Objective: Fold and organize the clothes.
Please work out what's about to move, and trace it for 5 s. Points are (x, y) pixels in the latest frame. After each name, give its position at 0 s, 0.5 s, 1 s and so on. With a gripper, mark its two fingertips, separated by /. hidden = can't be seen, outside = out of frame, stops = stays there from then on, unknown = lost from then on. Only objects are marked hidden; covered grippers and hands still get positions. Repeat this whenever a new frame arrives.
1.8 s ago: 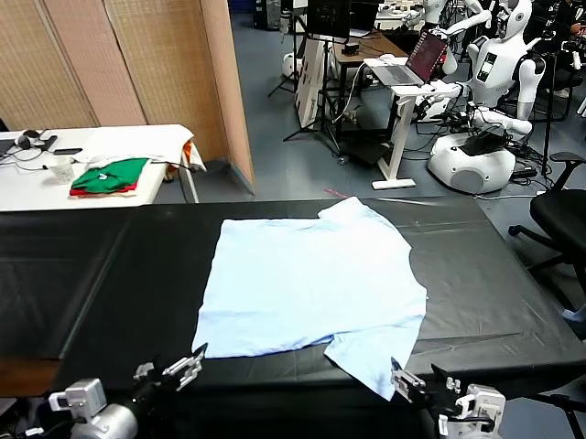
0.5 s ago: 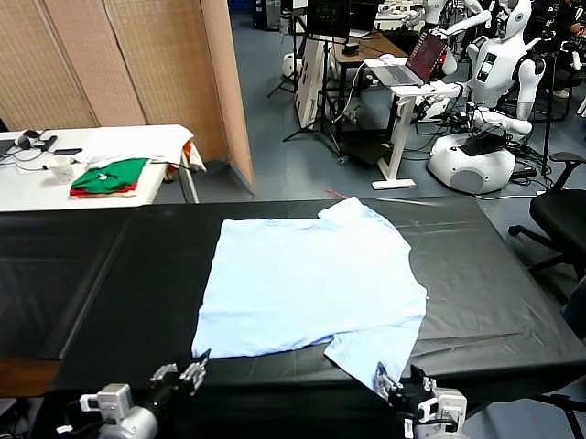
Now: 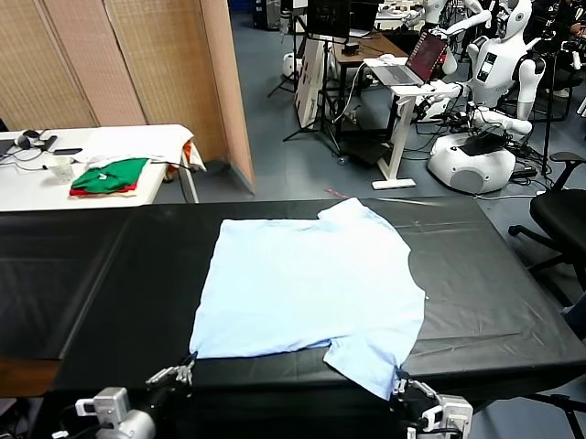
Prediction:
light blue T-shirt: (314, 289) (303, 303) (301, 287) (299, 275) (300, 272) (300, 272) (300, 272) (300, 272) (290, 277) (277, 294) (271, 301)
robot's left gripper: (193, 351)/(196, 351) (174, 351)/(178, 351) (178, 308)/(182, 308) (186, 289)/(190, 289) (192, 286)/(195, 286) (182, 288)/(215, 288) (174, 308)/(208, 307) (185, 309)/(200, 309) (173, 316)/(177, 316) (157, 341)/(161, 341) (121, 344)/(162, 344)
robot's right gripper: (394, 370)/(390, 369) (391, 355)/(388, 355) (392, 301)/(389, 301) (390, 276)/(387, 277) (385, 274)/(381, 274) (414, 289)/(378, 292) (417, 310)/(384, 312) (400, 311)/(396, 311) (392, 324)/(389, 324) (387, 337)/(384, 338) (407, 333)/(367, 341)

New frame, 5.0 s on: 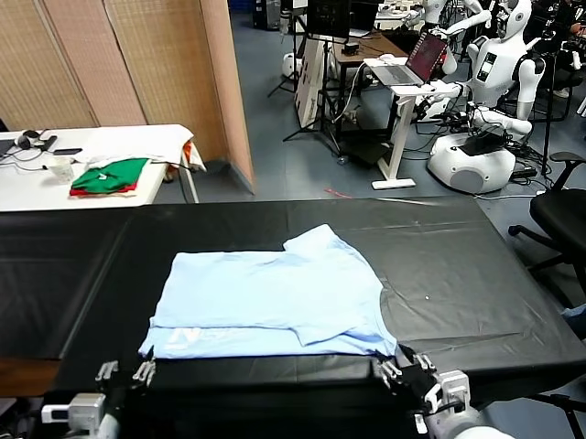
light blue T-shirt: (271, 301) (271, 301) (271, 301) (271, 301) (271, 301) (271, 301) (271, 300) (273, 294) (270, 305) (267, 316) (266, 318)
robot's left gripper: (121, 344)/(162, 344) (130, 298)/(171, 296) (162, 252)/(195, 251) (177, 253)/(207, 251) (172, 249)/(201, 246) (184, 255)/(190, 255) (182, 250)/(185, 249) (169, 256)/(172, 256) (170, 285)/(174, 285) (168, 299)/(172, 299) (157, 305)/(171, 305)
robot's right gripper: (407, 333)/(367, 341) (402, 271)/(365, 278) (384, 238)/(353, 243) (362, 225)/(333, 231) (355, 228)/(327, 233) (342, 234)/(332, 236) (340, 223)/(337, 224) (353, 233)/(351, 234) (363, 279)/(360, 280) (359, 291)/(357, 292) (370, 289)/(346, 299)

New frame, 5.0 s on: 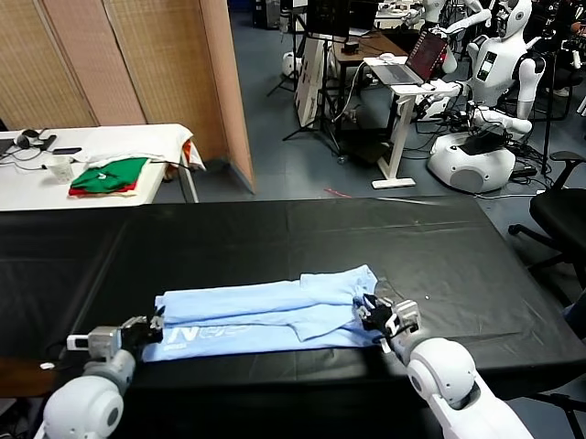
light blue T-shirt: (266, 318) (266, 318) (267, 315) (269, 311) (271, 307) (269, 306) (268, 305) (268, 305) (267, 306) (228, 305) (214, 305)
robot's left gripper: (157, 305)/(171, 305) (143, 292)/(180, 288) (151, 293)/(185, 288) (174, 298)/(182, 296) (175, 280)/(179, 280) (155, 272)/(185, 272) (145, 295)/(178, 289) (147, 302)/(179, 295) (169, 300)/(174, 299) (122, 290)/(128, 290) (125, 285)/(130, 285)
robot's right gripper: (370, 289)/(346, 299) (383, 256)/(349, 263) (379, 264)/(347, 265) (373, 267)/(355, 267) (369, 265)/(365, 265) (381, 262)/(347, 264) (390, 266)/(355, 268) (390, 267)/(355, 269) (387, 265)/(352, 267) (396, 266)/(360, 267) (405, 271)/(369, 270)

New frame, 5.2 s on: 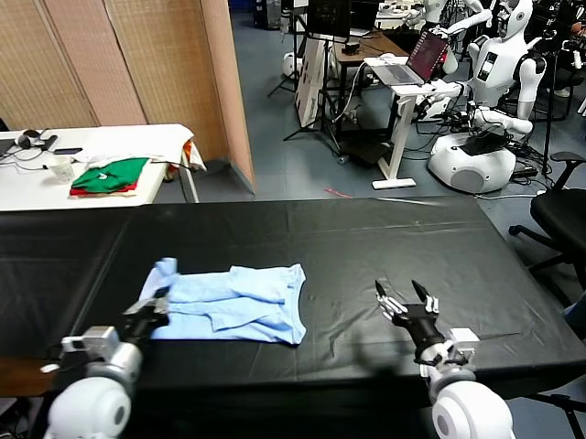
light blue T-shirt: (223, 305) (236, 304) (246, 304) (248, 304) (250, 304) (250, 304) (250, 304) (232, 303) (182, 297) (125, 288) (189, 300)
robot's left gripper: (174, 283)/(179, 282) (256, 277)/(261, 277) (279, 280)/(283, 280) (283, 285)/(298, 285) (243, 274)/(275, 274) (191, 287)/(221, 281) (193, 296)/(218, 287) (197, 289)/(201, 288) (116, 265)/(121, 266) (113, 246)/(119, 246) (240, 271)/(244, 270)
robot's right gripper: (418, 282)/(381, 281) (427, 299)/(390, 296) (423, 300)/(386, 298) (410, 298)/(373, 298) (382, 292)/(347, 297) (381, 297)/(346, 301) (382, 298)/(346, 301) (382, 300)/(346, 304) stops

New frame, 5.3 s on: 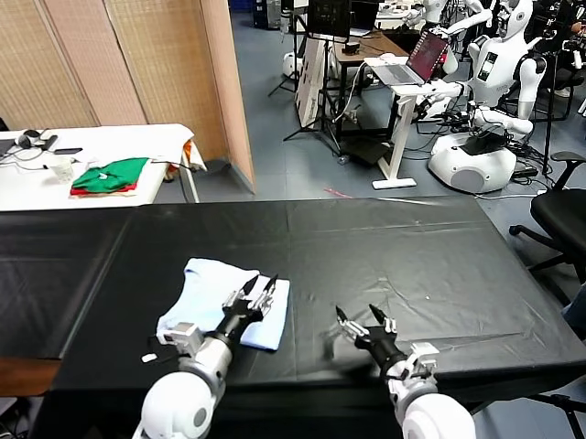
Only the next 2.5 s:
light blue T-shirt: (228, 306) (228, 306) (228, 306) (246, 306) (271, 303) (290, 301)
robot's left gripper: (260, 276)/(278, 276) (220, 266)/(255, 268) (208, 271)/(244, 272) (197, 273)/(233, 272) (188, 277)/(224, 276) (183, 287)/(221, 287)
robot's right gripper: (368, 302)/(335, 303) (320, 300)/(288, 301) (290, 312)/(267, 313) (296, 308)/(293, 309) (352, 289)/(339, 291) (393, 289)/(358, 294)

